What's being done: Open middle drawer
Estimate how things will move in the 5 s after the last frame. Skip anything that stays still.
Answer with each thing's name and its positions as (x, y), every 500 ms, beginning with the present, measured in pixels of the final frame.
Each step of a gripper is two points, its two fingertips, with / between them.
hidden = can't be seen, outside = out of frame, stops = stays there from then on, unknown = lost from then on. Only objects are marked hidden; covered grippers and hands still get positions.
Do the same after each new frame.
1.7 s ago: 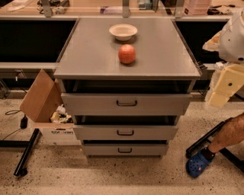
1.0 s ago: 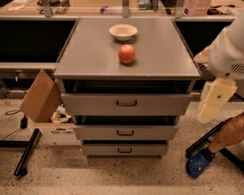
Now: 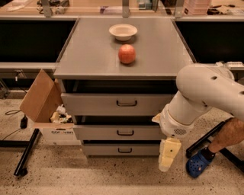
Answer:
robot gripper: (152, 120)/(163, 170) (153, 125)/(164, 172) (154, 131)/(165, 174) (153, 133)/(163, 172) (152, 131)/(162, 169) (150, 128)/(161, 165) (148, 123)/(159, 158) (147, 118)/(156, 150) (146, 117)/(153, 148) (146, 117)/(151, 148) (145, 120)/(148, 150)

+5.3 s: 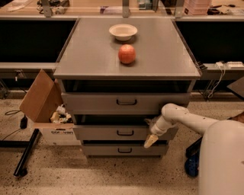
grey drawer with black handle: (125, 129) (125, 130) (125, 133) (125, 133) (125, 133) (125, 133) (125, 133) (125, 133) (125, 133) (126, 135) (126, 138)
robot gripper: (144, 120)/(146, 147) (144, 126)/(144, 141) (144, 133)/(144, 139) (144, 133)/(144, 140) (144, 133)/(144, 140) (143, 125)/(145, 147) (145, 119)/(147, 153) (140, 125)/(147, 159) (136, 131)/(147, 166) (136, 136)/(143, 162) (138, 144)/(140, 154)

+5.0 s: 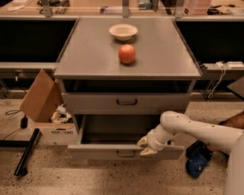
grey drawer with black handle: (126, 138) (126, 140) (126, 141) (126, 141) (126, 141) (126, 141) (126, 141) (126, 141) (126, 141) (126, 144) (126, 145)
robot gripper: (138, 144)/(140, 154) (139, 147)/(141, 156) (139, 149)/(141, 157) (139, 149)/(141, 157) (139, 144)/(145, 162) (139, 138)/(150, 169) (138, 136)/(151, 171) (141, 142)/(152, 174) (144, 149)/(154, 177) (146, 153)/(151, 170) (147, 157)/(149, 169)

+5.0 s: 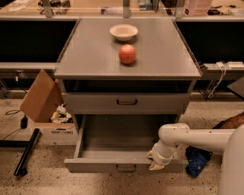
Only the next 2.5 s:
robot gripper: (147, 157)/(149, 169) (147, 157)/(150, 170) (148, 159)/(150, 172) (147, 159)/(150, 172) (147, 159)/(150, 173) (149, 156)/(158, 183)

